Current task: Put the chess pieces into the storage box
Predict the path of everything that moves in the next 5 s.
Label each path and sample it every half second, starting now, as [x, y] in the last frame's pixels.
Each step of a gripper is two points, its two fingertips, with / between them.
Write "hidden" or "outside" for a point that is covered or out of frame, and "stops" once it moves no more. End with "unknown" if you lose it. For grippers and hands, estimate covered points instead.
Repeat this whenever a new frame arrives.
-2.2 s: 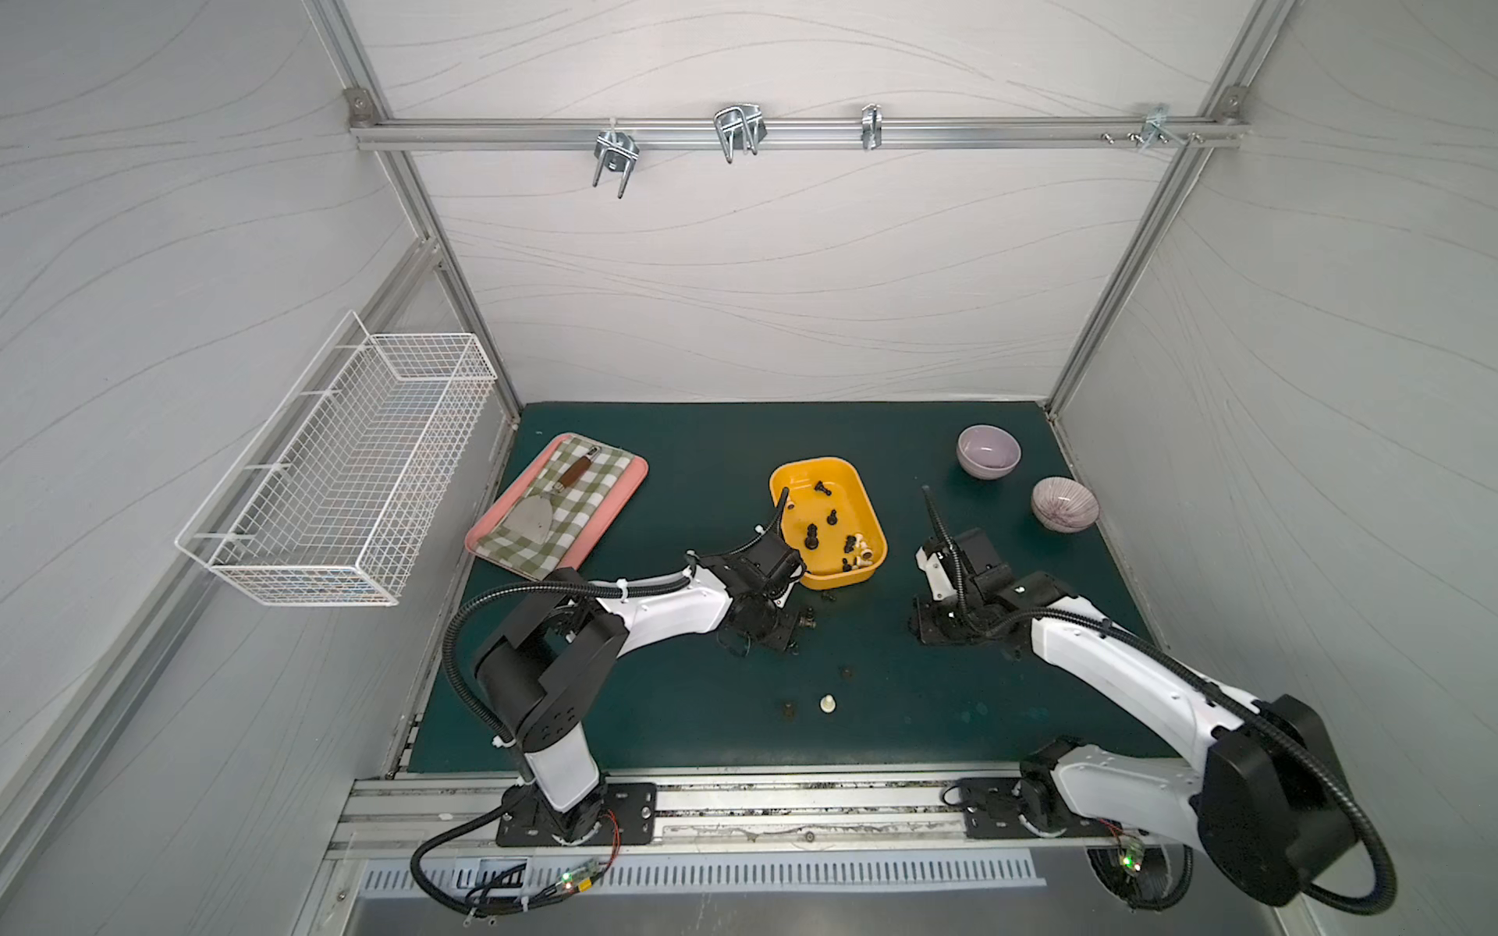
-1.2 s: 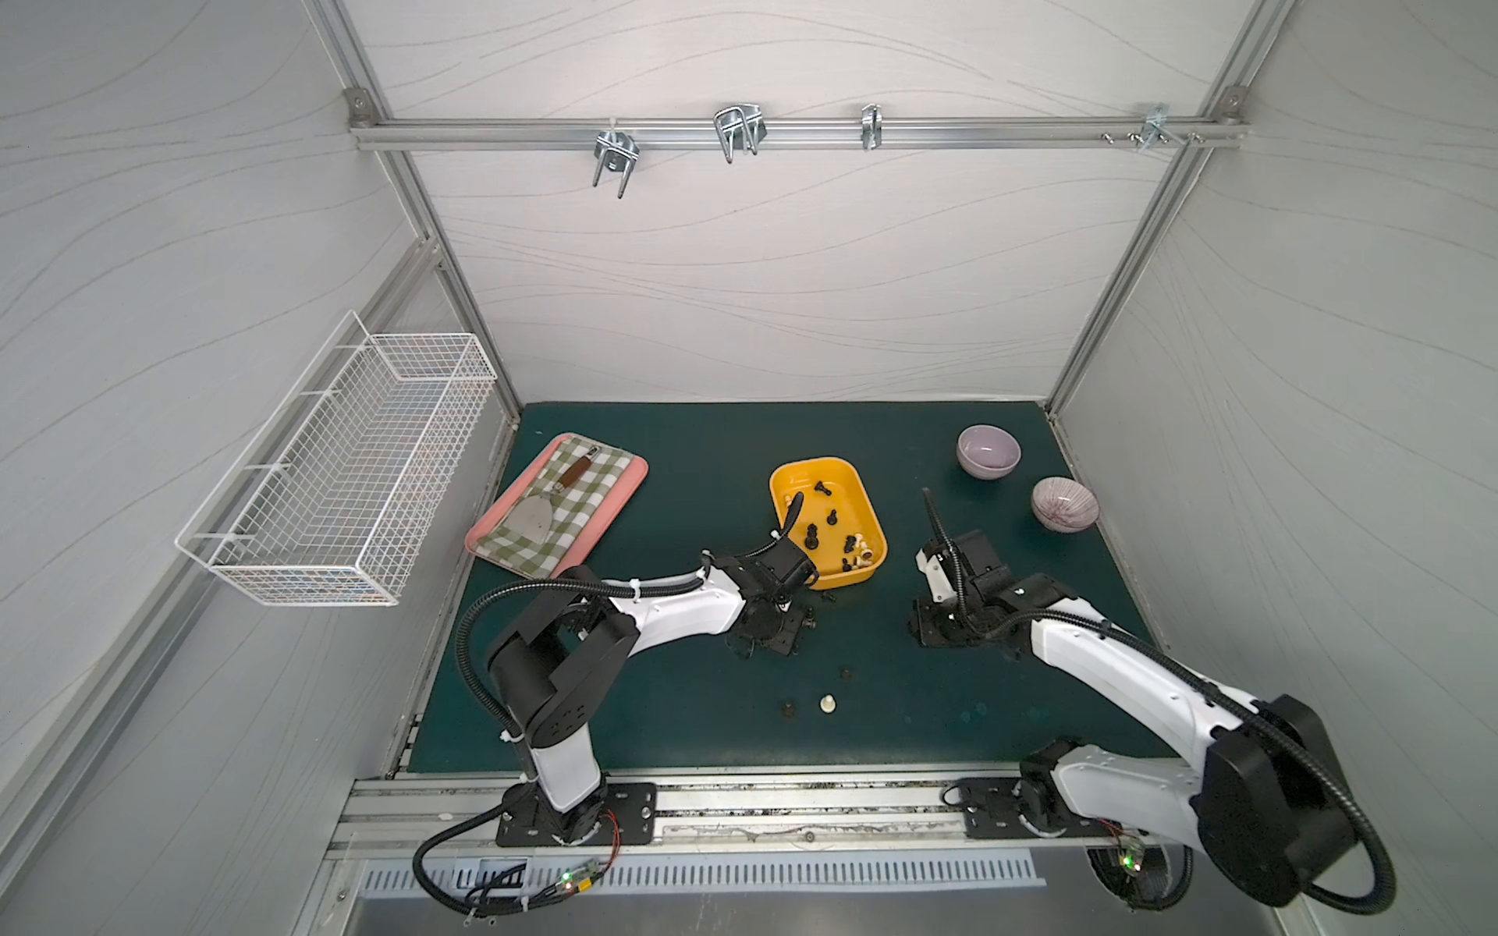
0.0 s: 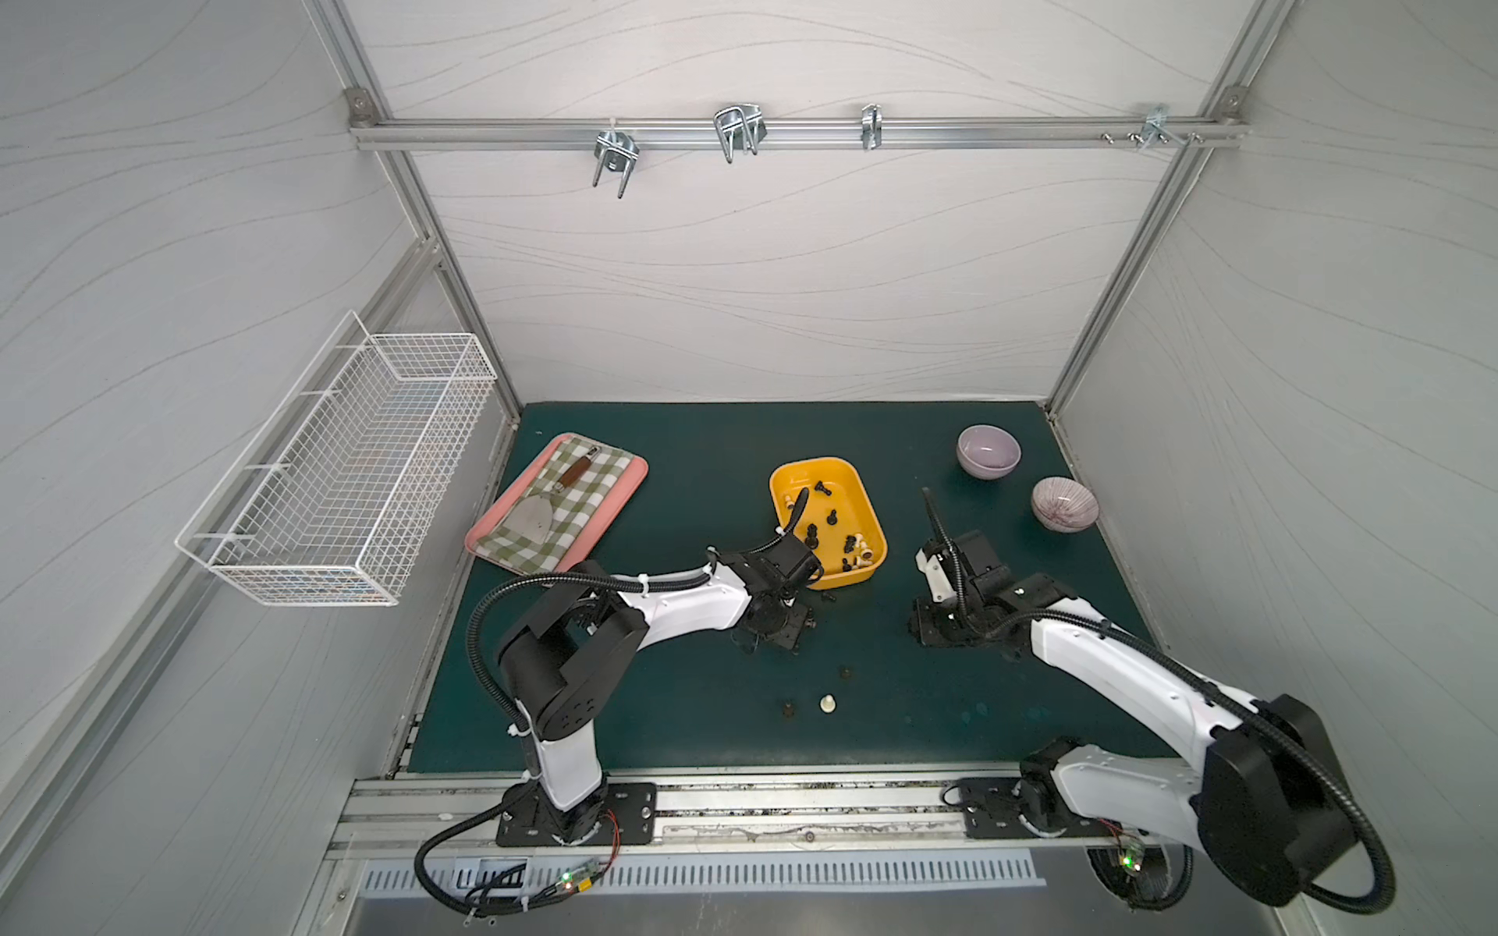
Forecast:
left gripper: [789, 634]/[786, 641] [798, 584]/[796, 591] [809, 502]/[807, 509] [814, 488]/[812, 495] [814, 486]/[812, 493] [815, 488]/[811, 498] [815, 485]/[808, 499] [786, 509]/[779, 524] [749, 540]/[744, 556] [721, 568]/[718, 584] [714, 581]/[712, 597]
right gripper: [920, 622]/[922, 639] [920, 622]/[923, 639] [924, 623]/[926, 640] [929, 628]/[932, 644] [929, 629]/[932, 646] [929, 629]/[932, 646] [929, 629]/[932, 646] [915, 629]/[919, 646] [897, 629]/[903, 646] [875, 638]/[884, 655] [854, 652]/[863, 669]

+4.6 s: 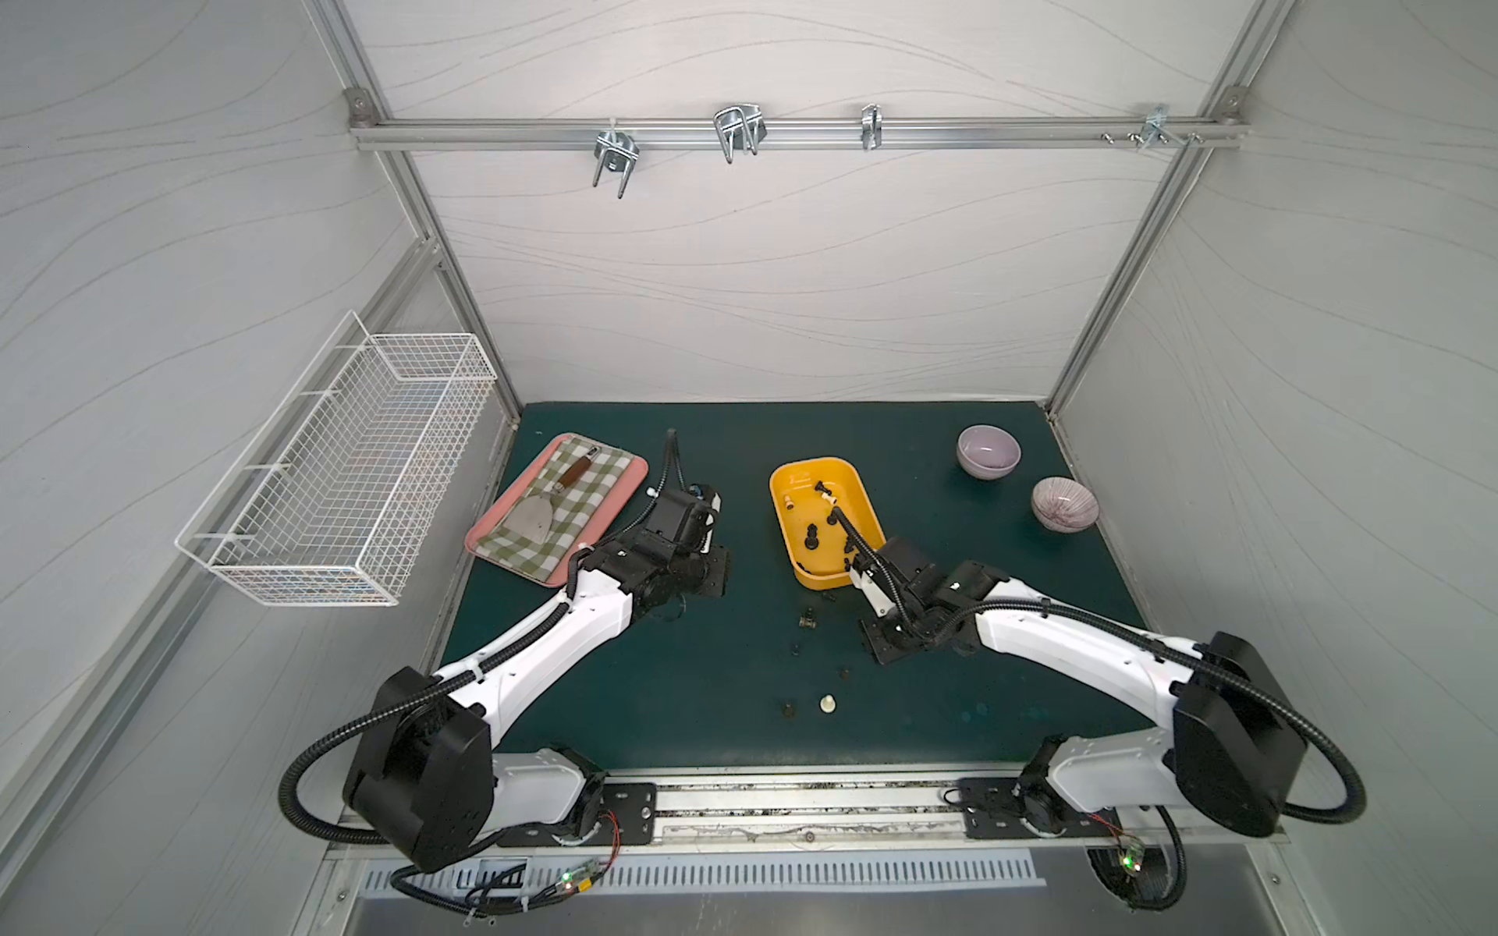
right gripper: [871, 641]/[880, 658] [850, 655]/[859, 672] [840, 662]/[850, 676] [842, 664]/[850, 675] [845, 666]/[850, 674] [862, 627]/[865, 634] [879, 579]/[881, 586] [881, 542]/[883, 549] [869, 518]/[871, 525] [856, 502]/[858, 509] [852, 500]/[857, 511]

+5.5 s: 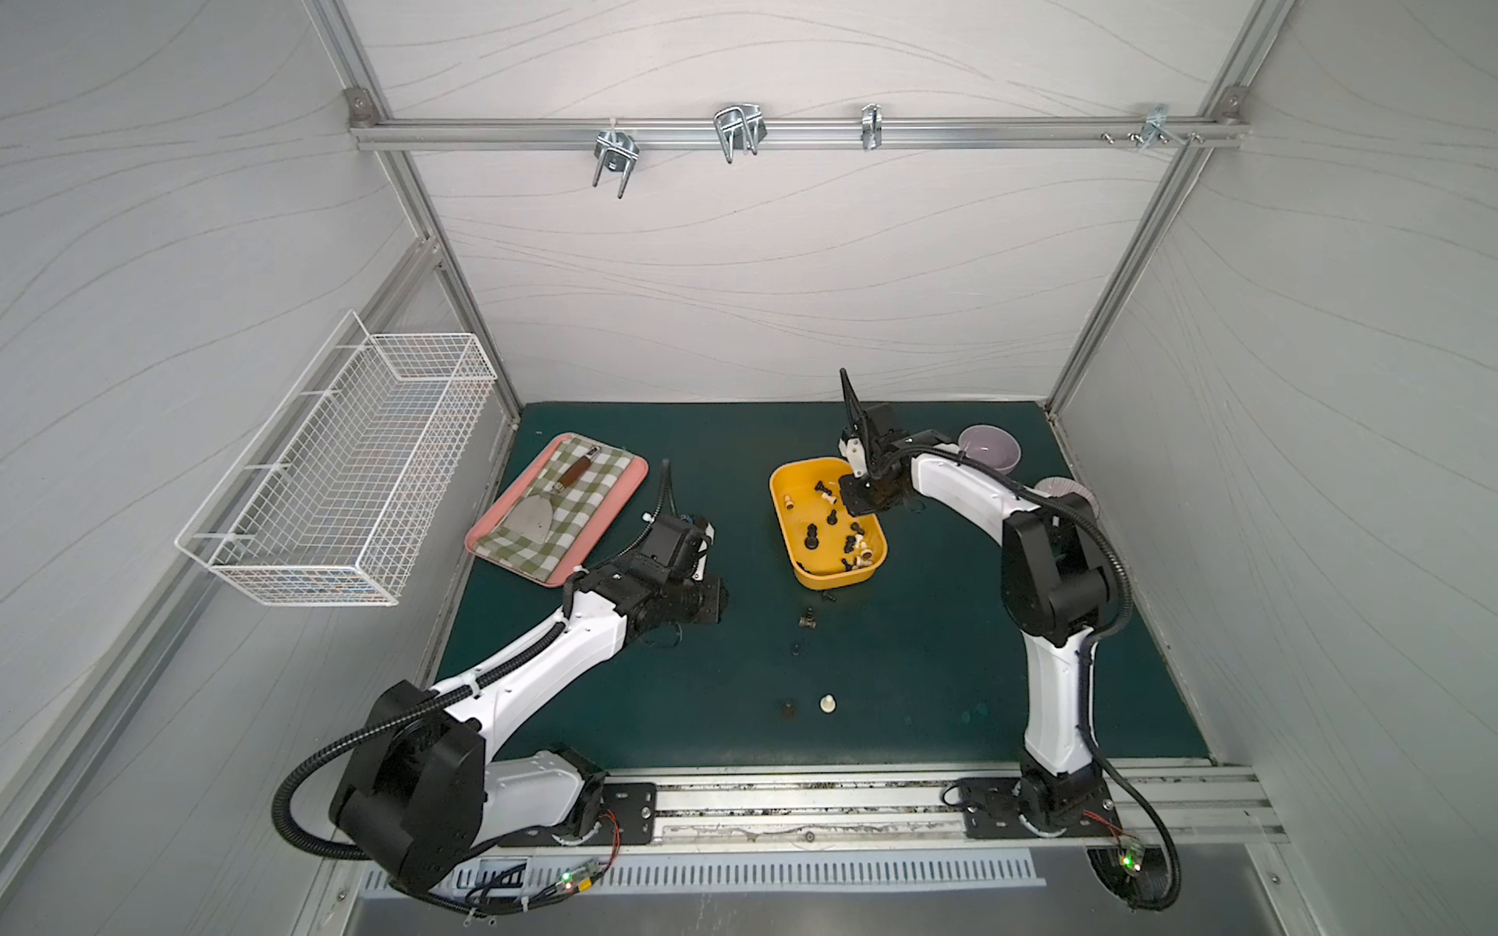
left gripper: [712, 601]/[709, 618] [717, 604]/[713, 621] [728, 615]/[723, 631] [755, 628]/[747, 643] [779, 633]/[770, 647] [793, 634]/[783, 648] [799, 636]/[789, 650] stops
right gripper: [850, 498]/[857, 515] [855, 486]/[861, 503] [885, 497]/[889, 514] [934, 551]/[936, 567] [950, 578]/[953, 594] [950, 587]/[953, 604] stops

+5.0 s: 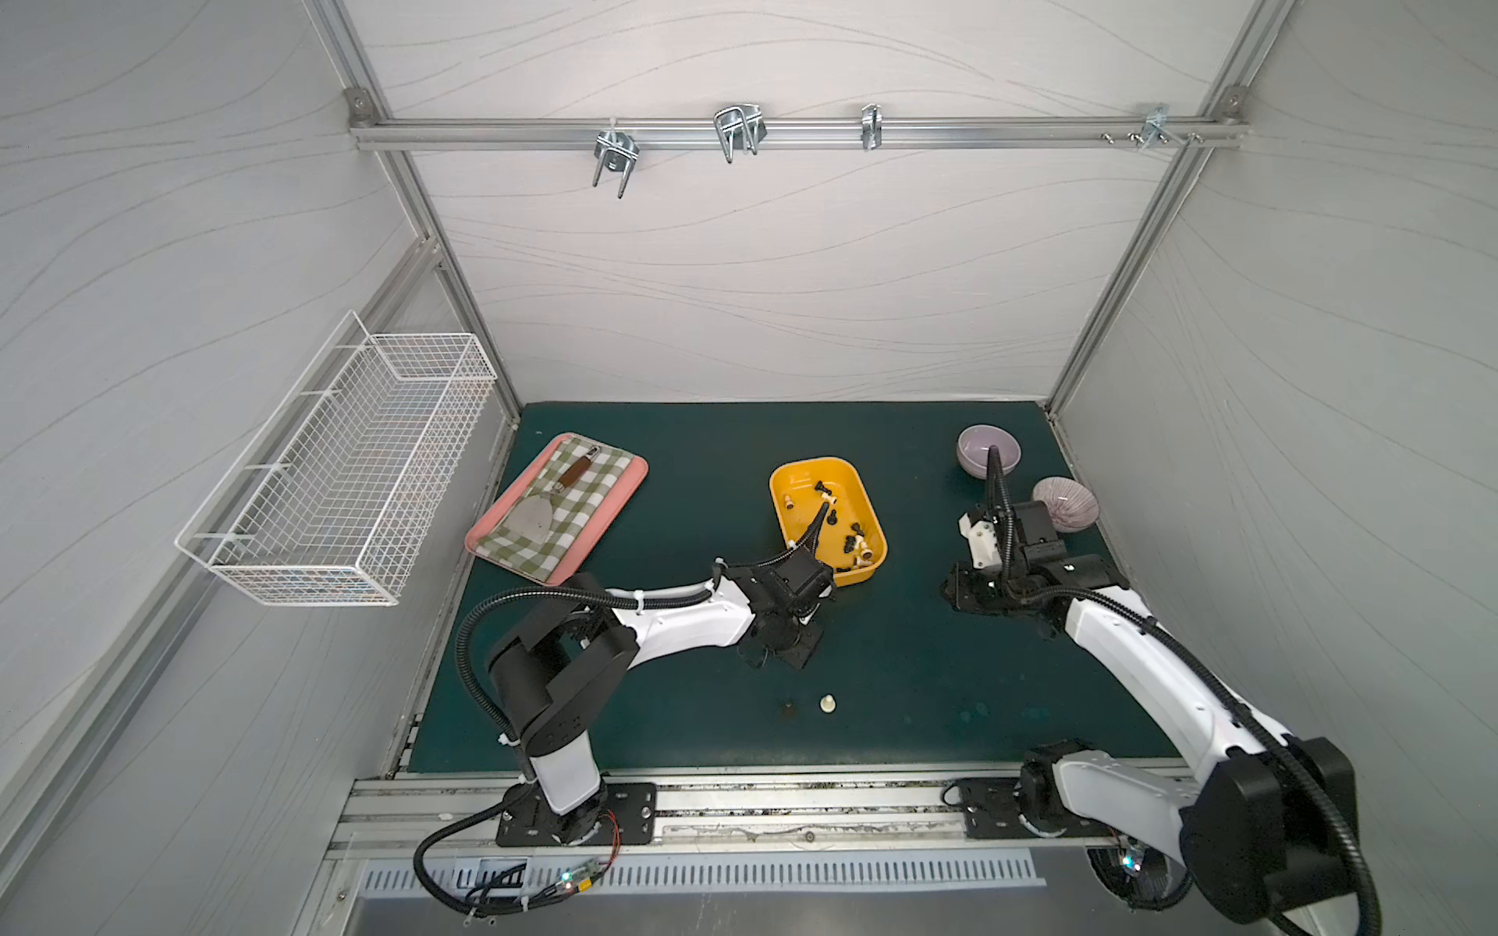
left gripper: [803, 643]/[798, 651] [822, 608]/[817, 615] [826, 522]/[822, 529] [818, 495]/[814, 502] [816, 492]/[808, 501] [817, 490]/[808, 501] [817, 484]/[808, 498] [793, 485]/[785, 500] [748, 521]/[741, 538] [714, 574]/[711, 590] [705, 594]/[702, 610]
right gripper: [955, 590]/[957, 606] [955, 590]/[957, 606] [957, 591]/[960, 607] [957, 594]/[960, 610] [957, 594]/[960, 611] [956, 594]/[959, 611] [955, 594]/[957, 611] [935, 605]/[939, 621] [894, 627]/[902, 643] [849, 674]/[859, 688] [823, 696]/[835, 709]

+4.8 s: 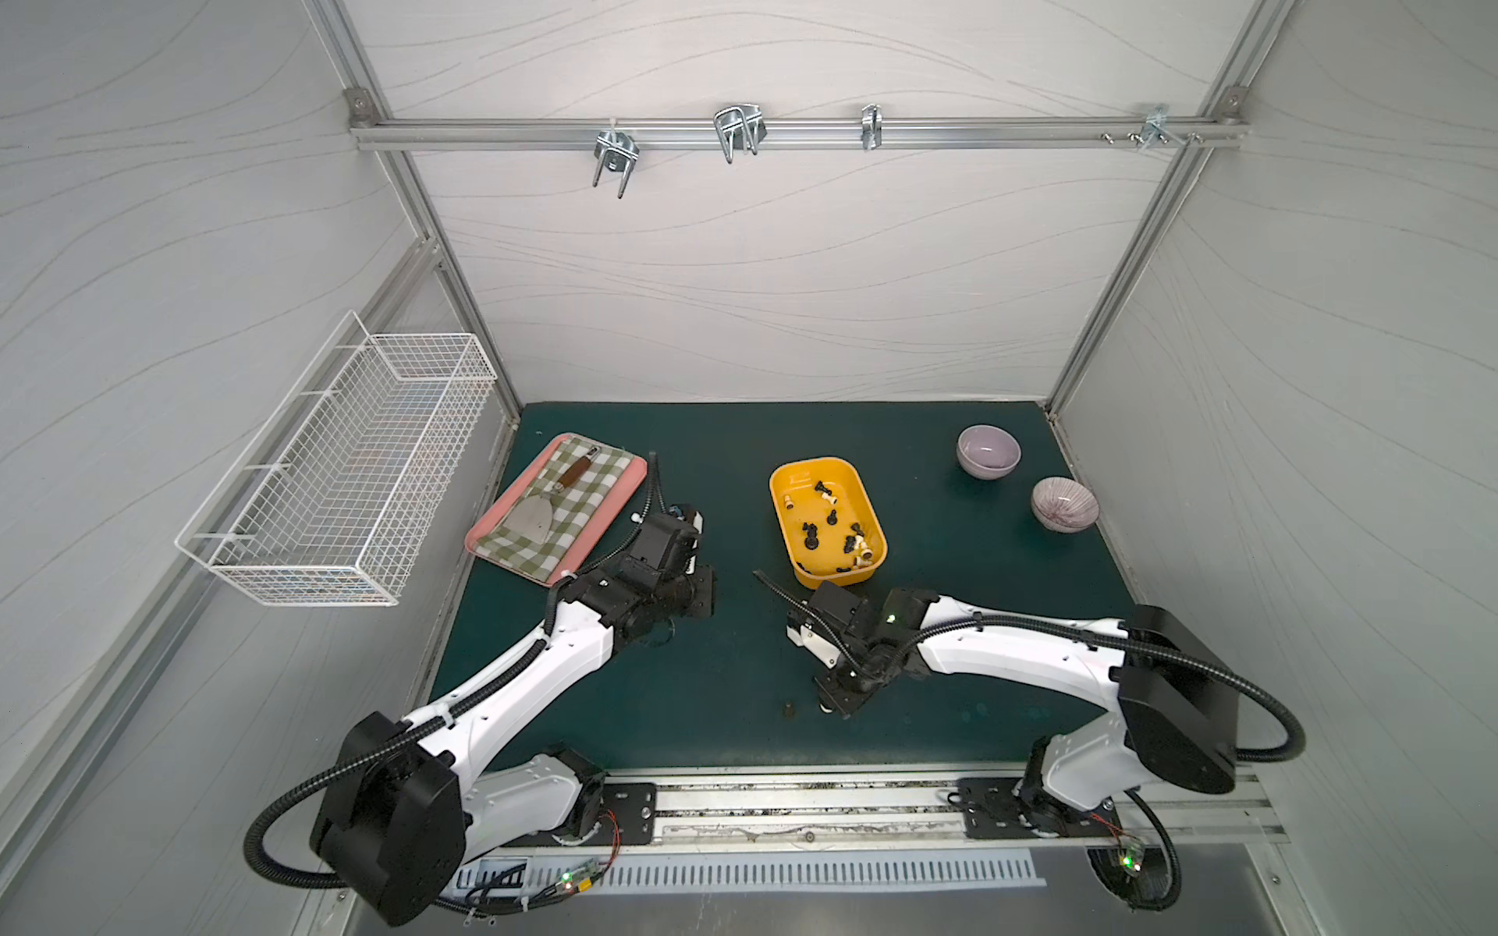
right gripper: [826, 695]/[838, 709] [819, 697]/[831, 709] [822, 697]/[831, 709] [824, 699]/[831, 706] [830, 674]/[837, 681] [854, 539]/[859, 546] [854, 515]/[859, 522] [850, 509]/[854, 516] [843, 507]/[847, 514] [833, 510]/[838, 517] [831, 505]/[838, 522]

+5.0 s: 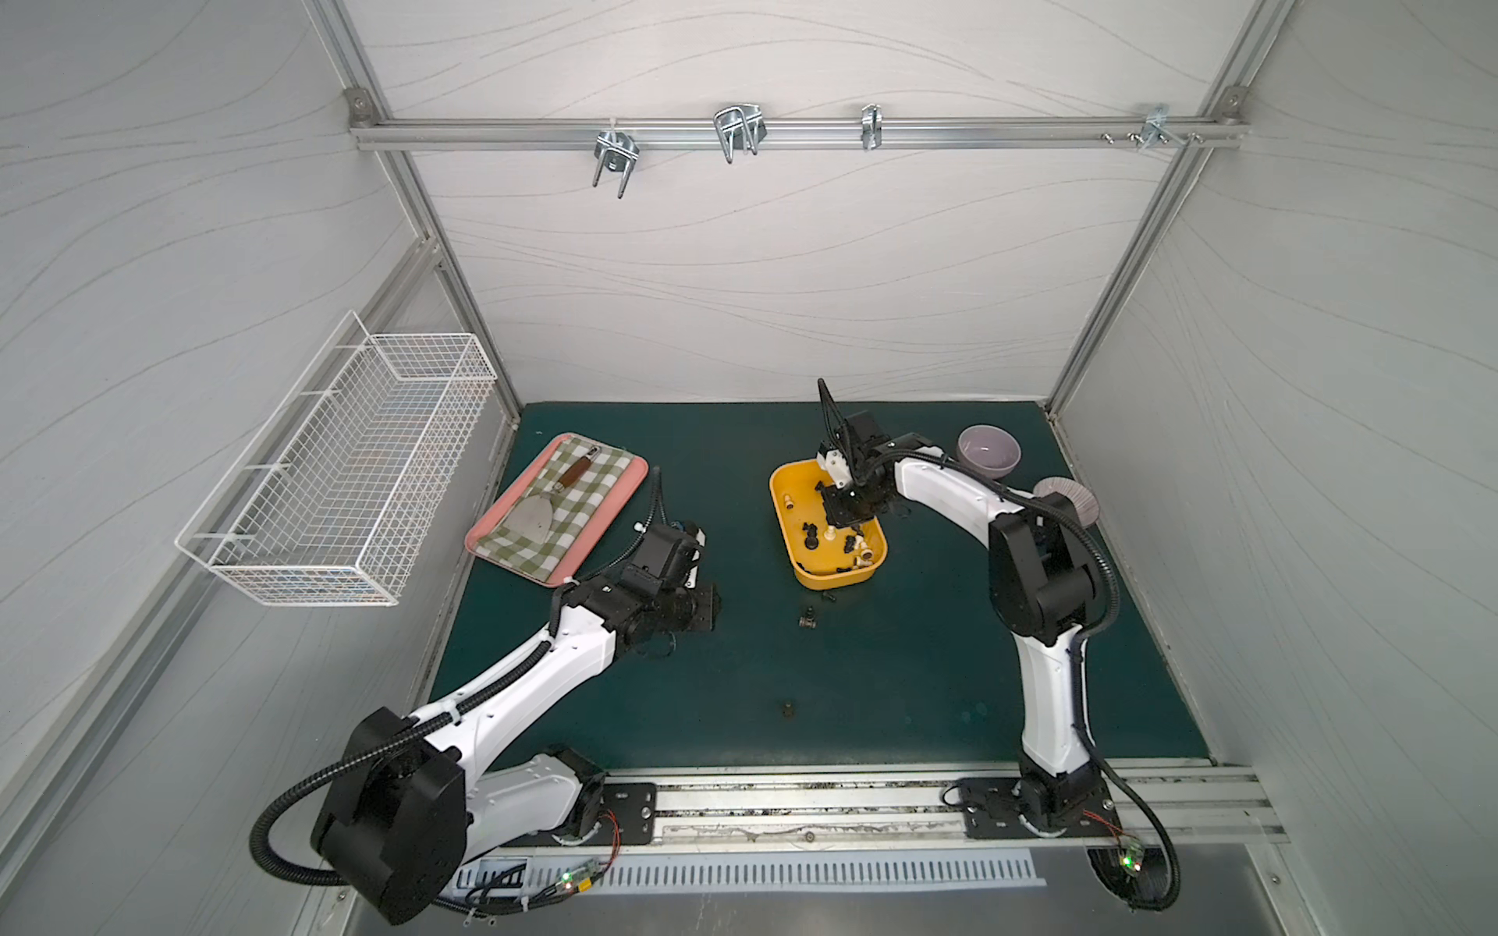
left gripper: [707, 608]/[705, 625] [707, 608]/[705, 625] [709, 614]/[705, 631] [743, 649]/[734, 664] [784, 686]/[770, 697] [796, 707]/[779, 716] [796, 707]/[782, 714] [800, 661]/[789, 667] [804, 615]/[797, 620] [810, 554]/[805, 559] [808, 498]/[803, 503]
right gripper: [831, 505]/[838, 522] [831, 505]/[838, 522] [841, 490]/[848, 506] [880, 524]/[885, 541] [910, 559]/[915, 576] [913, 571]/[918, 587] [913, 571]/[918, 587] [916, 569]/[921, 586] [920, 568]/[924, 584] [925, 566]/[929, 583] [932, 578]/[936, 594]

